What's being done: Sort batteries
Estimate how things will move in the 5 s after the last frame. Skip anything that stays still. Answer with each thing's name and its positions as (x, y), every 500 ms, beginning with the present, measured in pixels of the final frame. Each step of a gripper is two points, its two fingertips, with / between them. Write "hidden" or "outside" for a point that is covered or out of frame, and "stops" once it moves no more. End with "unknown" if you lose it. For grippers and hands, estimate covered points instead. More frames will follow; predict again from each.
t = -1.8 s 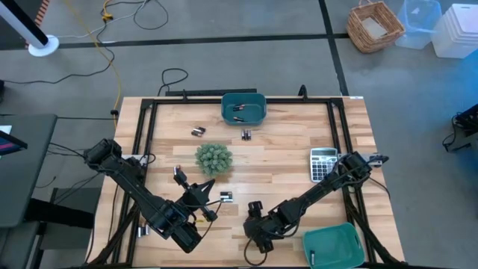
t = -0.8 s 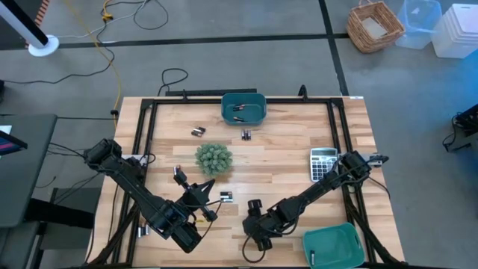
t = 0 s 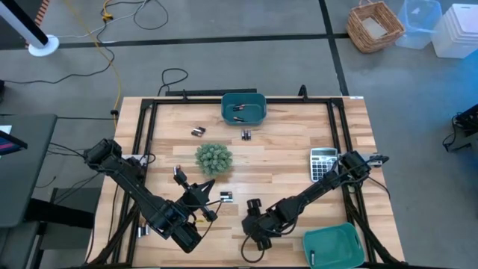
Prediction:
black and silver battery: hidden hidden hidden hidden hidden (247, 223) (270, 214) (319, 230) (324, 238) (329, 246) (329, 238)
robot's left gripper: (215, 180)/(215, 180) (215, 180)/(215, 180) (215, 180)/(215, 180) (215, 180)/(215, 180) (215, 180)/(215, 180) (215, 181)/(215, 181) (215, 180)/(215, 180) (218, 177)/(218, 177) (225, 173)/(225, 173) (227, 172)/(227, 172) (228, 176)/(228, 176)
robot's right gripper: (248, 235)/(245, 220) (249, 234)/(246, 221) (248, 233)/(246, 222) (249, 233)/(246, 222) (248, 233)/(245, 222) (249, 232)/(245, 220) (274, 224)/(269, 212) (327, 239)/(317, 228) (352, 254)/(339, 244) (344, 257)/(328, 242) (322, 244)/(309, 228)

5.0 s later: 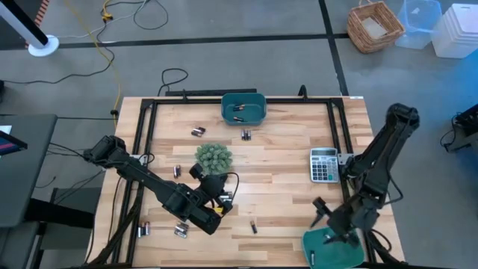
black and copper battery: (253, 226) (253, 226) (253, 226) (253, 226) hidden hidden hidden hidden (274, 206) hidden hidden
robot's left gripper: (228, 176)/(228, 176) (221, 188)/(221, 188) (232, 202)/(232, 202) (249, 215)/(249, 218) (256, 223)/(254, 232) (257, 222)/(255, 228) (256, 222)/(255, 224) (260, 223)/(260, 225) (268, 214)/(267, 216) (275, 174)/(275, 177) (260, 121)/(260, 123)
robot's right gripper: (322, 244)/(309, 228) (288, 211)/(282, 193) (279, 198)/(276, 180) (289, 194)/(285, 176) (301, 190)/(296, 172) (298, 190)/(294, 171) (298, 190)/(294, 171) (299, 190)/(294, 171) (302, 187)/(298, 168) (307, 182)/(303, 163) (311, 180)/(306, 160)

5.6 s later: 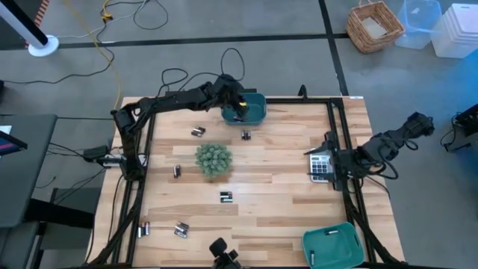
robot's left gripper: (243, 97)/(245, 100) (244, 98)/(247, 103) (229, 109)/(231, 114) (208, 125)/(211, 130) (203, 129)/(206, 134) stops
robot's right gripper: (307, 173)/(304, 154) (290, 164)/(291, 145) (259, 145)/(264, 130) (248, 137)/(256, 128) (248, 136)/(259, 129) (248, 137)/(259, 130) (248, 136)/(258, 130) (248, 136)/(258, 130) (249, 136)/(259, 130) (253, 134)/(258, 131) (255, 133)/(256, 133)

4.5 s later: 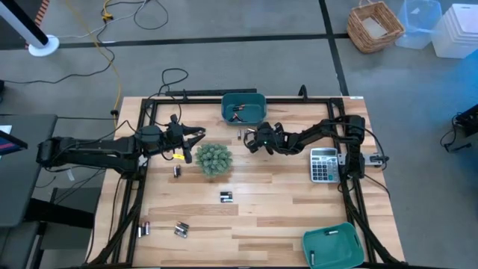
robot's right gripper: (253, 134)/(258, 131) (255, 133)/(256, 133) (253, 137)/(254, 136) (248, 140)/(253, 135) (244, 142)/(250, 135) (242, 146)/(248, 140) (240, 145)/(247, 139) (245, 142)/(246, 141) (245, 143)/(246, 142) (242, 136)/(243, 135) (237, 146)/(237, 145)

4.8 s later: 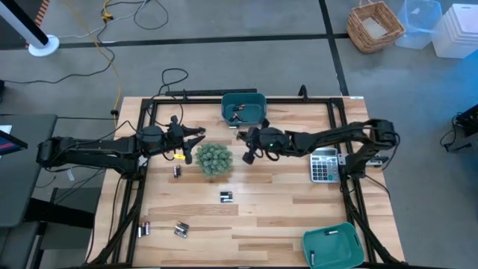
black and copper battery: (239, 136) (241, 140) (241, 134) (240, 121) (241, 111) (247, 111) stops
robot's left gripper: (203, 130)/(205, 135) (203, 130)/(206, 135) (203, 130)/(206, 135) (203, 130)/(205, 135) (203, 130)/(206, 135) (203, 130)/(206, 135) (203, 131)/(205, 136) (203, 131)/(205, 137) (203, 135)/(205, 140) (204, 142)/(206, 147) (204, 142)/(206, 148)
robot's right gripper: (238, 137)/(238, 136) (238, 154)/(238, 153) (248, 114)/(250, 113) (242, 106)/(245, 104) (237, 116)/(244, 109) (237, 135)/(243, 127) (239, 153)/(243, 144) (237, 179)/(238, 168) (231, 205)/(231, 193) (222, 212)/(222, 201) (225, 212)/(225, 201)

